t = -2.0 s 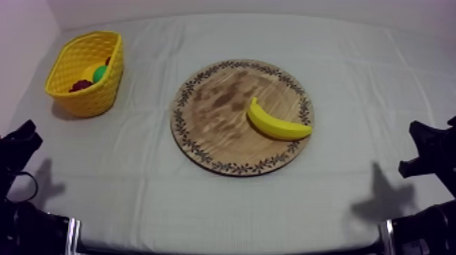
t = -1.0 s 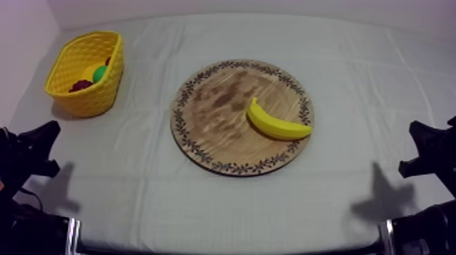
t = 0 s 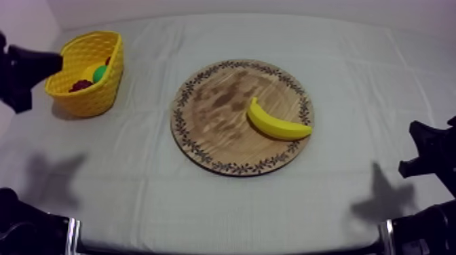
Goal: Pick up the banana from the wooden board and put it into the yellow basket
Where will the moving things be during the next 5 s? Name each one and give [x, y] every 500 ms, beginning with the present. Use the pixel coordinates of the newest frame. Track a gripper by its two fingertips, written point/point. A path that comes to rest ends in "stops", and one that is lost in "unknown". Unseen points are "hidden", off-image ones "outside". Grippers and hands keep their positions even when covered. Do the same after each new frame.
robot's left gripper: [64, 69]/[64, 69] [131, 24]/[131, 24] [241, 43]/[241, 43] [292, 73]/[292, 73] [313, 72]/[313, 73] [306, 58]/[303, 98] [294, 51]/[290, 124] [280, 84]/[278, 145] [272, 98]/[272, 143] [278, 100]/[277, 137] [273, 106]/[271, 136]

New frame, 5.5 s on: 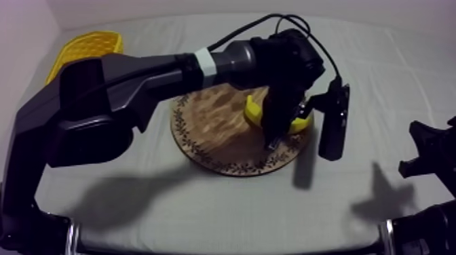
yellow banana: [275, 120] [290, 91] [290, 74] [242, 46] [162, 32] [97, 33] [71, 38] [75, 52] [87, 70] [89, 68] [91, 67]
robot's left gripper: [272, 114]/[271, 129] [283, 87]/[284, 104] [285, 69]/[288, 89] [240, 37]/[250, 52] [164, 23]/[177, 29] [94, 17]/[108, 17] [64, 21]/[77, 16] [69, 41]/[83, 36] [72, 62]/[99, 56] [61, 57]/[94, 49] [52, 54]/[73, 50]

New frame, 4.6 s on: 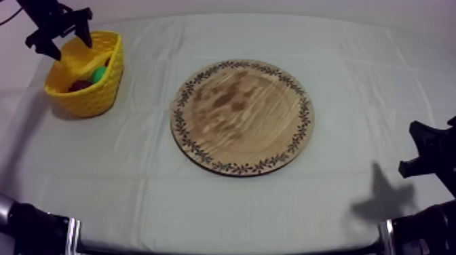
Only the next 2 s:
robot's left gripper: [58, 56]/[91, 47] [49, 58]/[67, 55] [46, 103]/[49, 103] [43, 132]/[43, 132] [35, 126]/[35, 126]

